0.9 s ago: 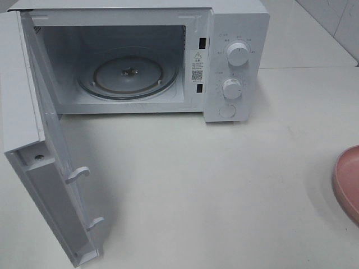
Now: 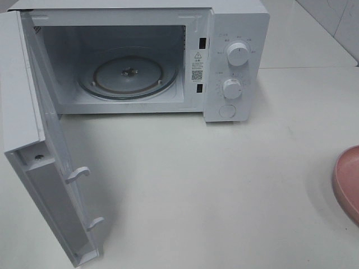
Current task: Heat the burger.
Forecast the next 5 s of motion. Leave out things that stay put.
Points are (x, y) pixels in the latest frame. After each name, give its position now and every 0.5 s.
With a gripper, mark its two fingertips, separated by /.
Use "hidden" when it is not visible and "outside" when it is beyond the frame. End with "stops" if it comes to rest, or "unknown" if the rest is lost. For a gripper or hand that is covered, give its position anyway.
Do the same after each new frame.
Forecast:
white microwave door: (44, 134) (44, 134) (44, 134) (44, 134) (44, 134) (44, 134) (44, 134) (44, 134) (47, 133) (92, 108) (111, 83)
black robot gripper: outside outside outside outside outside outside outside outside (9, 112)/(16, 146) (54, 105)/(57, 135) (93, 91)/(105, 114)

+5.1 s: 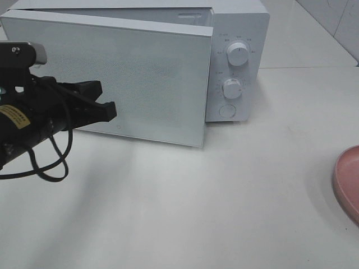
white microwave door: (113, 78) (113, 73) (113, 69) stops
black robot gripper: (100, 88)/(115, 110) (119, 67)/(139, 83) (142, 56)/(164, 68) (172, 57)/(193, 69) (165, 79)/(182, 93) (142, 115)/(154, 133) (71, 149)/(80, 175) outside outside outside outside

